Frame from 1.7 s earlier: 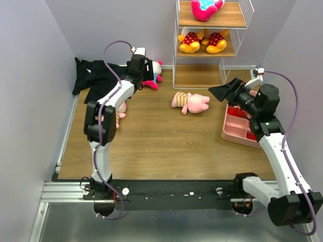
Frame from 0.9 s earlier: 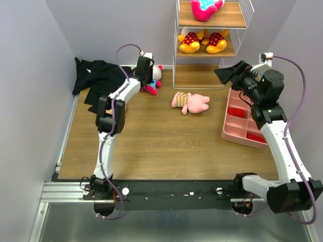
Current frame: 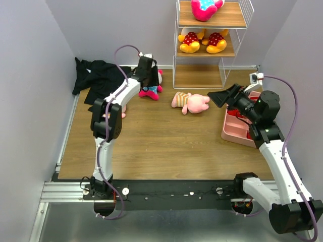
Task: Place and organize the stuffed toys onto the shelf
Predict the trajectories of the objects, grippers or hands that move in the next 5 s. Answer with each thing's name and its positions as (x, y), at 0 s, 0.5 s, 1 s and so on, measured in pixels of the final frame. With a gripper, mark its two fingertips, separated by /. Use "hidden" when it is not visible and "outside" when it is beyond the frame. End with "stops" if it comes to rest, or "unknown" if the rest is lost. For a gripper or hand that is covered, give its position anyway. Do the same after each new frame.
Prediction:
white and magenta plush with blue dotted shirt: (151, 84) (165, 70) (181, 60) (192, 62) (196, 61) (198, 62) (203, 63) (222, 29) (225, 12) (232, 9) (226, 9)
robot's left gripper: (147, 83)/(156, 83) (151, 93)/(151, 93) (174, 68)/(174, 68) (184, 73)/(184, 73) (187, 74)/(187, 74) (191, 77)/(191, 77) (192, 87)/(185, 79) (173, 96)/(168, 87) (138, 80)/(149, 80) (120, 102)/(136, 102) (118, 102)/(134, 102)
robot's right gripper: (209, 93)/(219, 94) (206, 96)/(215, 98) (200, 96)/(201, 96) (195, 91)/(189, 95) (201, 85)/(192, 91) (199, 85)/(193, 89) (203, 87)/(203, 87) (225, 45)/(225, 45) (227, 23)/(227, 23) (234, 14)/(234, 14) (224, 14)/(224, 14)

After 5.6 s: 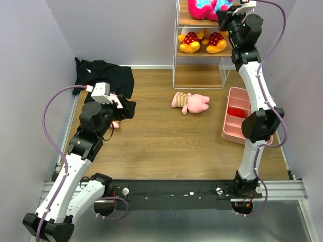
white and magenta plush with blue dotted shirt: (222, 8) (225, 8) (231, 9) (230, 10) (230, 10) (231, 10) stops
white and magenta plush with blue dotted shirt: (201, 8) (203, 8) (204, 9) (203, 9) (202, 9) (202, 9) (202, 9) (202, 9) (202, 9) (200, 9) (194, 9)
robot's right gripper: (217, 12)/(217, 12) (222, 16)/(227, 16) (231, 15)/(239, 17) (234, 17)/(234, 17) (233, 13)/(239, 15) (240, 23)/(249, 27) (207, 18)/(216, 25) (204, 12)/(211, 18) (202, 10)/(209, 16) (203, 12)/(203, 12) (200, 10)/(200, 10)

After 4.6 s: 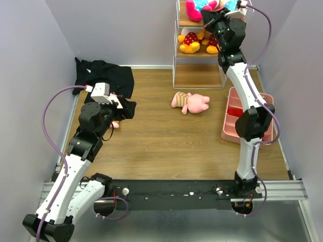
robot's right gripper: (202, 12)/(202, 12) (201, 10)/(201, 10) (203, 12)/(209, 14) (226, 2)/(233, 6) (234, 14)/(243, 19) (229, 16)/(235, 20) (229, 19)/(229, 19) (226, 19)/(226, 19) (233, 21)/(233, 21) (233, 20)/(234, 25) (234, 32)/(236, 40)

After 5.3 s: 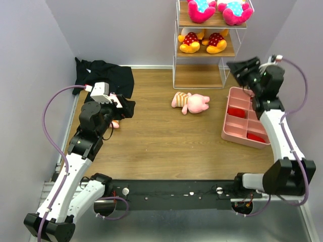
pink plush with orange striped shirt: (191, 102) (191, 102) (191, 102) (191, 102) (190, 102) (187, 104) (174, 103) (173, 106) (174, 109) (174, 111) (175, 112)
robot's left gripper: (117, 102)/(134, 101) (116, 102)/(133, 101) (108, 106)/(125, 102) (100, 113)/(113, 110) (107, 107)/(121, 105) (119, 104)/(132, 103) (148, 101)/(160, 101) (165, 104)/(165, 104) (174, 101)/(174, 101) (175, 102)/(175, 102) (177, 103)/(177, 103)
robot's right gripper: (227, 65)/(230, 72) (201, 107)/(207, 112) (182, 112)/(189, 116) (186, 106)/(193, 109) (190, 96)/(200, 103) (195, 104)/(195, 104) (179, 102)/(179, 102) (176, 105)/(181, 103) (188, 107)/(197, 107) (189, 108)/(199, 105) (175, 116)/(185, 111)

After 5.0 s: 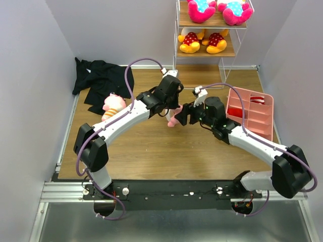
pink plush with orange striped shirt: (175, 112) (175, 105) (195, 86) (188, 73) (186, 69) stops
robot's left gripper: (177, 103)/(177, 103) (173, 98)/(183, 97) (128, 84)/(146, 82) (126, 99)/(144, 99) (125, 99)/(143, 99) (126, 98)/(143, 98) (125, 98)/(143, 98) (123, 98)/(141, 97) (118, 103)/(136, 102) (108, 108)/(123, 106) (108, 117)/(112, 117)
robot's right gripper: (175, 116)/(185, 111) (180, 108)/(180, 108) (199, 90)/(199, 90) (193, 77)/(193, 77) (189, 66)/(192, 69) (188, 77)/(192, 83) (187, 72)/(190, 78) (186, 74)/(189, 81) (189, 74)/(195, 83) (191, 97)/(198, 103) (189, 105)/(195, 108)

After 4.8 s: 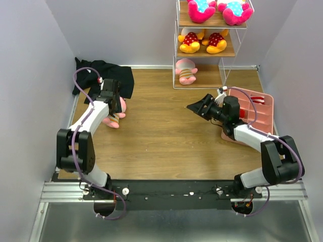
pink plush with orange striped shirt: (114, 110) (115, 110) (129, 101) (140, 96) (142, 93) (153, 97) (183, 104) (198, 91) (205, 80) (207, 76) (207, 75)
robot's left gripper: (101, 113)/(115, 111) (112, 114)/(112, 114) (127, 106)/(127, 106) (138, 104)/(138, 104) (139, 104)/(139, 104) (135, 106)/(143, 102) (131, 107)/(142, 102) (130, 107)/(142, 102) stops
robot's right gripper: (188, 106)/(194, 110) (191, 103)/(197, 106) (173, 114)/(178, 116) (146, 119)/(150, 124) (144, 109)/(148, 114) (152, 112)/(152, 112) (183, 111)/(183, 111) (202, 100)/(202, 100) (206, 82)/(206, 82) (206, 80)/(206, 80) (208, 81)/(208, 81)

